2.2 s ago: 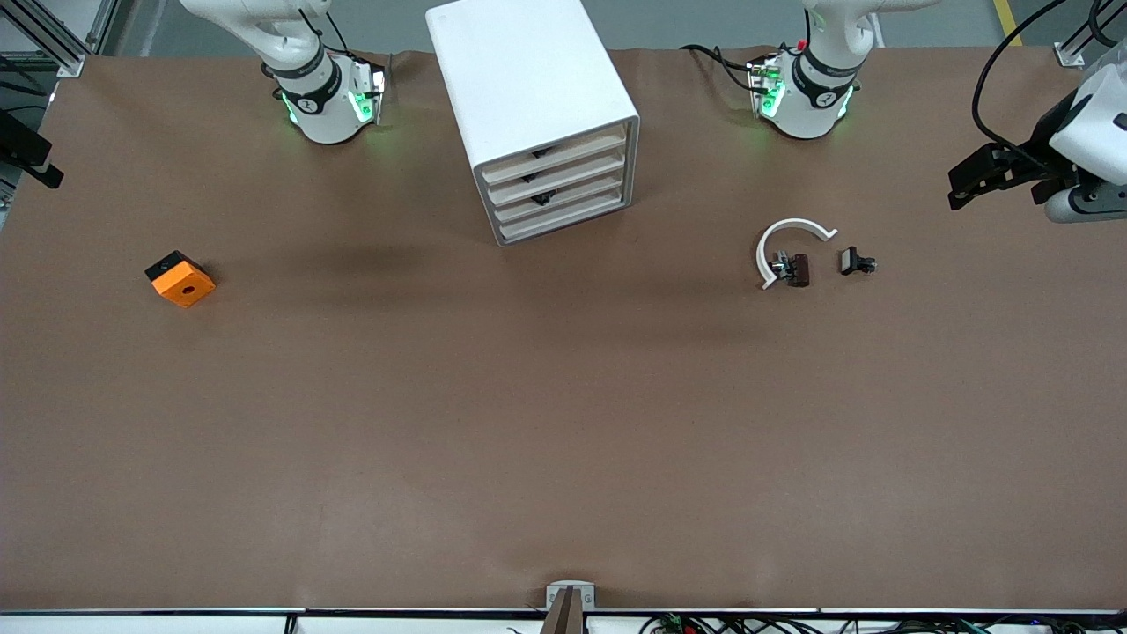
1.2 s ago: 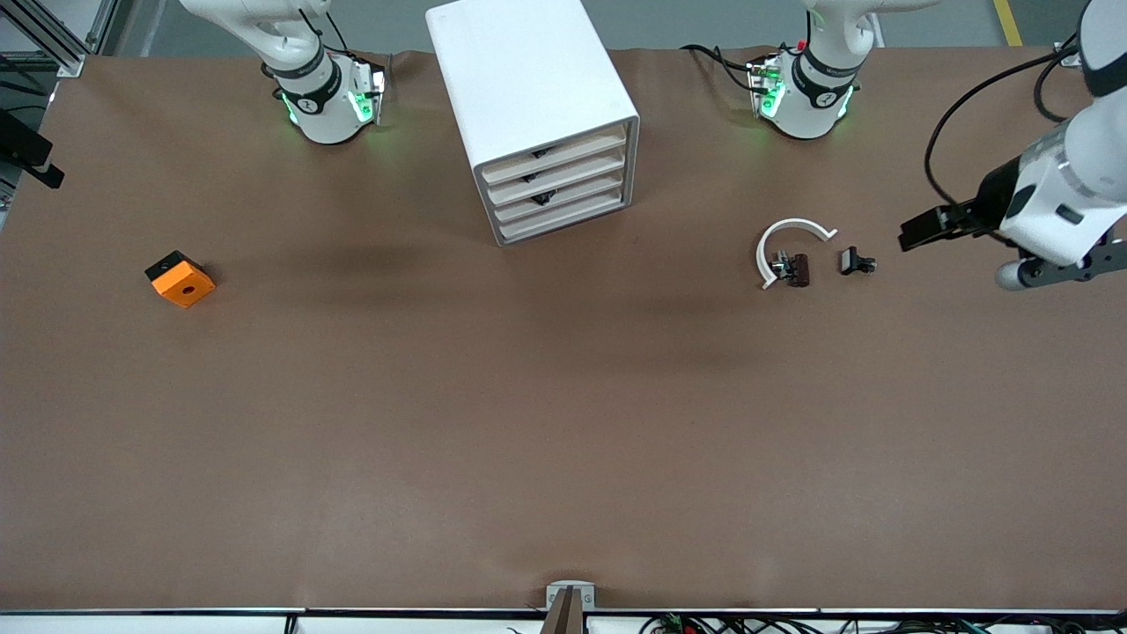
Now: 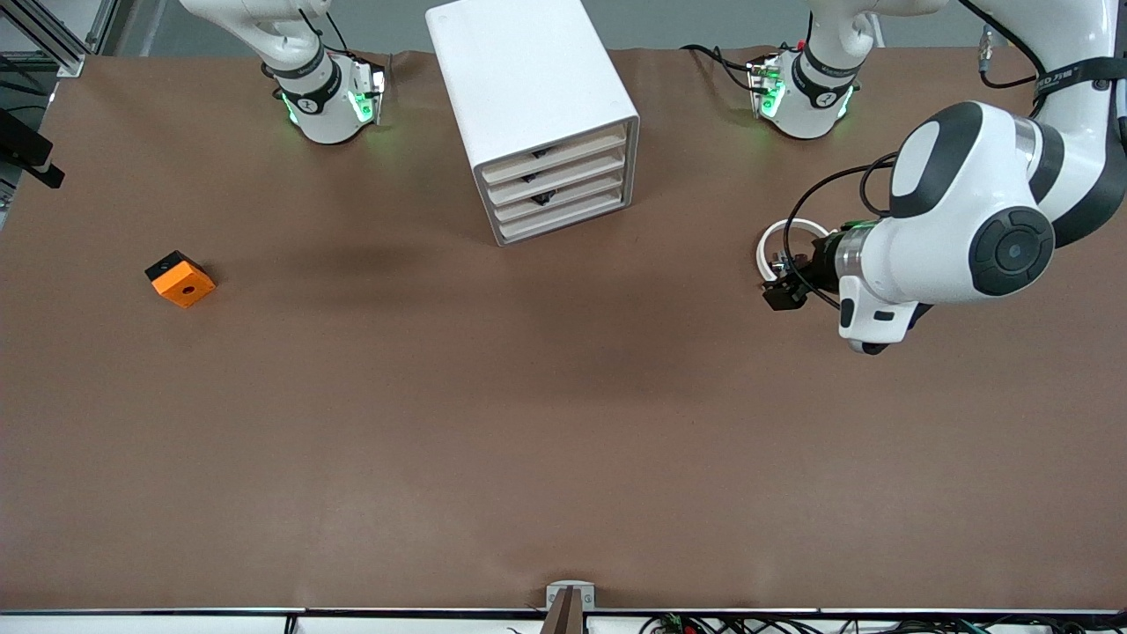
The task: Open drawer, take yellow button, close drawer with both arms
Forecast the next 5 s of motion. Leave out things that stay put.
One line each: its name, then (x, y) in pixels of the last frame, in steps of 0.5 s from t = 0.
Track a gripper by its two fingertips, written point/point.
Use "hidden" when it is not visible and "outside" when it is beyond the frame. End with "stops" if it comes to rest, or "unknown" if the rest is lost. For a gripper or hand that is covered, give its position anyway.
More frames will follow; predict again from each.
robot's left gripper: (769, 287)/(814, 248) (762, 292)/(802, 248) (745, 291)/(765, 235) (736, 281)/(754, 224) (707, 264)/(716, 207) (675, 243)/(685, 187) (648, 228)/(650, 178) (635, 225)/(628, 181) (622, 220)/(613, 180) (598, 198)/(594, 164) (581, 187)/(579, 160)

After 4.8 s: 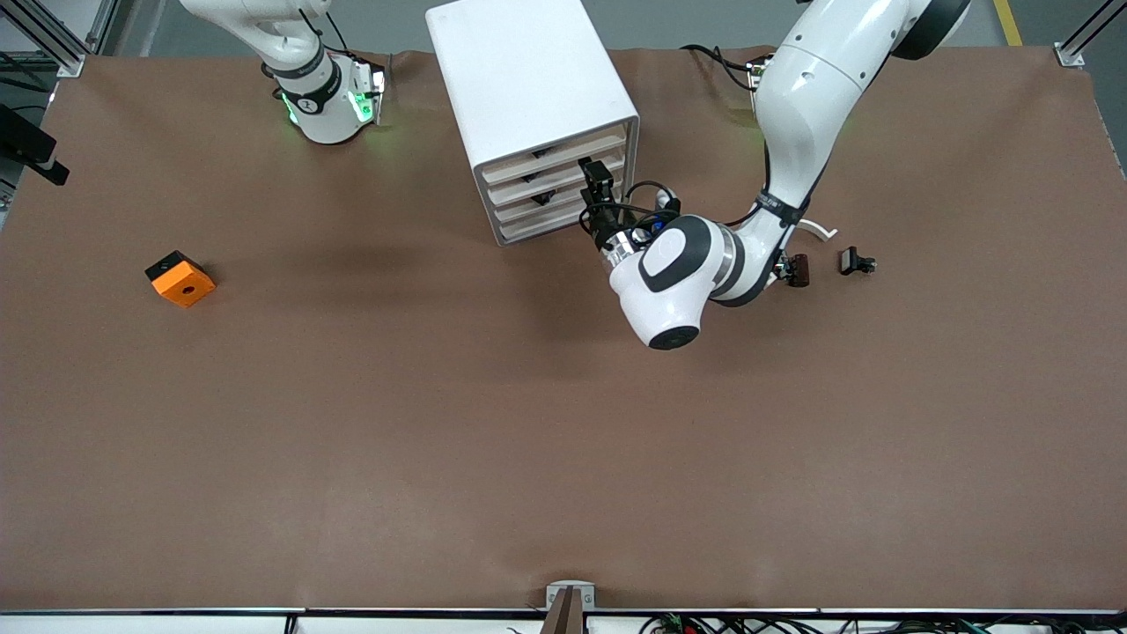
white top drawer: (534, 86) (534, 86) (534, 86) (534, 87) (536, 92) (551, 138) (559, 162) (564, 178) stops
yellow button with black body: hidden hidden hidden hidden hidden (565, 180) (571, 200) (577, 217) stops
robot's left gripper: (585, 188)/(582, 160) (573, 178)/(572, 153) (564, 167)/(563, 147) (560, 159)/(559, 149) (562, 161)/(561, 155) (577, 199)/(577, 194) (585, 225)/(584, 219) (591, 243)/(590, 238) (596, 272)/(590, 244) (628, 308)/(622, 259) (684, 322)/(692, 265)
robot's right gripper: outside/(63, 179) outside/(65, 179) outside/(63, 179) outside/(60, 178) outside/(60, 180) outside/(61, 192) (52, 244)/(118, 248) (120, 256)/(179, 271) (319, 207)/(370, 241) (441, 182)/(485, 220) (520, 195)/(560, 230)

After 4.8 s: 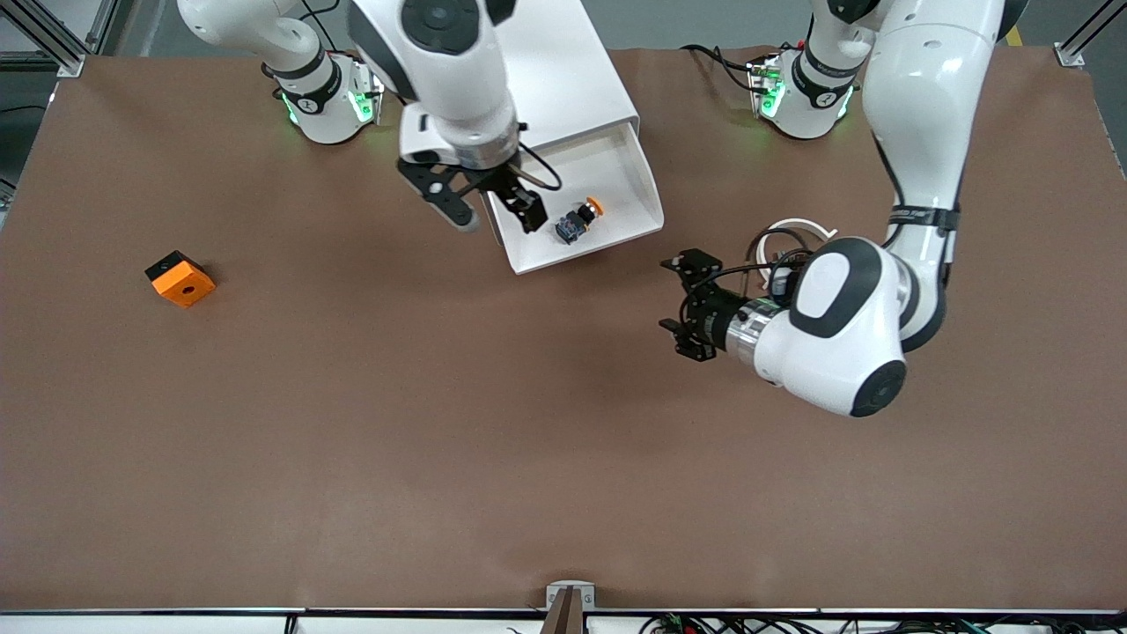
white top drawer: (565, 181) (565, 181) (565, 181) (565, 181) (565, 181) (565, 181) (565, 181) (565, 181) (565, 181) (563, 174) (557, 156)
yellow button with black body: (578, 220) (578, 220) (578, 220) (578, 220) (578, 220) (578, 220) (578, 220) (532, 242) (474, 271) (355, 333) (258, 368)
robot's left gripper: (661, 319)/(662, 264) (695, 327)/(711, 269) (720, 345)/(736, 287) (710, 352)/(736, 298) (719, 347)/(760, 305) (705, 346)/(754, 313) (698, 343)/(748, 312) (663, 340)/(713, 314) (616, 314)/(665, 296) (591, 278)/(640, 265) (576, 236)/(625, 228)
robot's right gripper: (487, 189)/(529, 225) (537, 199)/(574, 234) (544, 205)/(581, 241) (551, 210)/(588, 245) (554, 214)/(586, 244) (558, 220)/(581, 242) (562, 224)/(578, 240) (544, 240)/(562, 256) (452, 286)/(474, 299) (325, 353)/(349, 362) (225, 394)/(248, 398)

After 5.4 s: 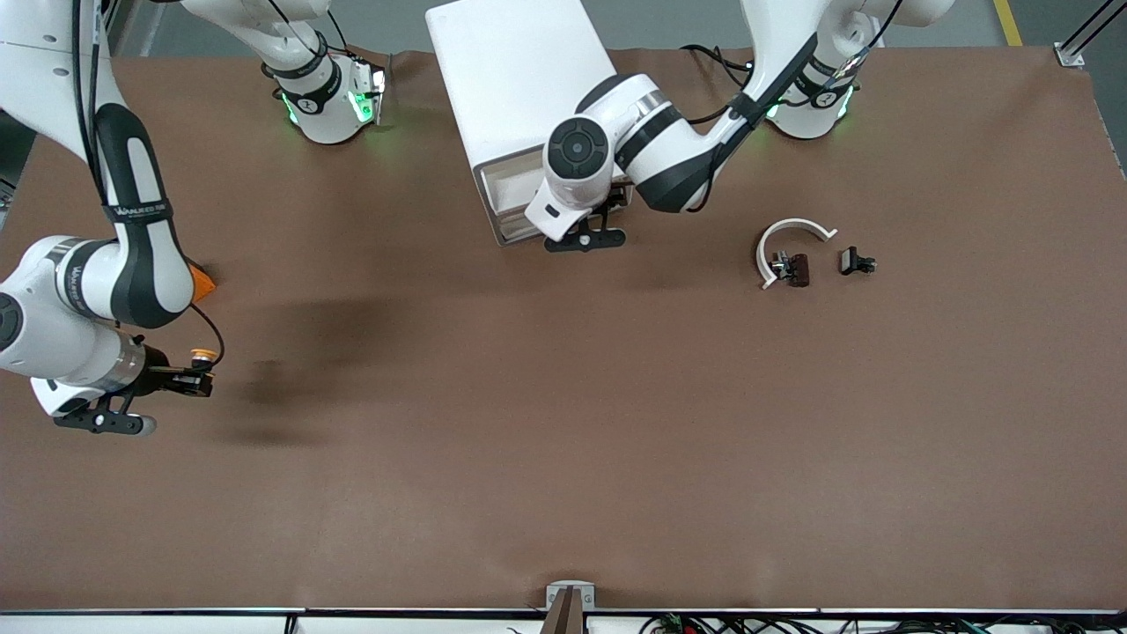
white top drawer: (548, 129) (540, 105) (534, 86) stops
robot's left gripper: (555, 209)/(604, 204) (541, 184)/(589, 179) (542, 186)/(590, 179) (606, 279)/(655, 260) (702, 333)/(752, 304) (811, 338)/(865, 308) (882, 303)/(947, 281) (924, 253)/(997, 241) (933, 221)/(1007, 213) (927, 216)/(1002, 212) (950, 215)/(1026, 212)
robot's right gripper: (183, 388)/(204, 391) (176, 395)/(196, 397) (174, 398)/(194, 399) (172, 394)/(191, 396) (169, 392)/(203, 395) (149, 392)/(195, 390) (101, 342)/(157, 343) (31, 306)/(103, 309) (7, 280)/(84, 283) outside/(56, 234) outside/(74, 203)

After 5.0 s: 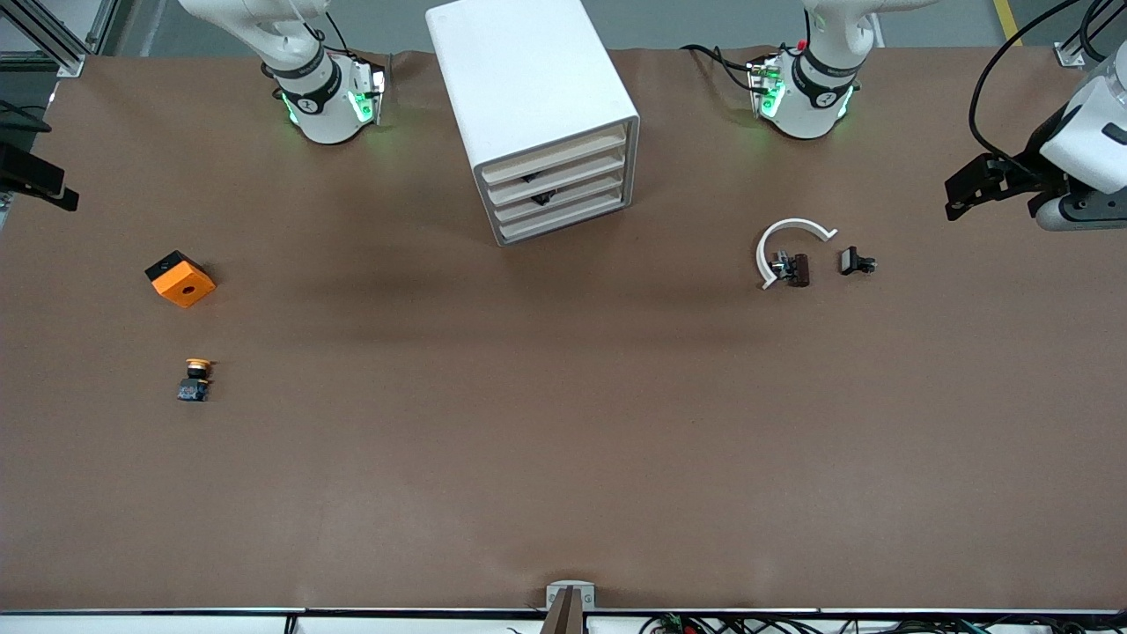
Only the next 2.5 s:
robot's right gripper: outside/(74, 203) (10, 185)/(86, 186) (25, 172)/(100, 175) (28, 168)/(102, 171) (23, 175)/(98, 178) (18, 177)/(93, 180)

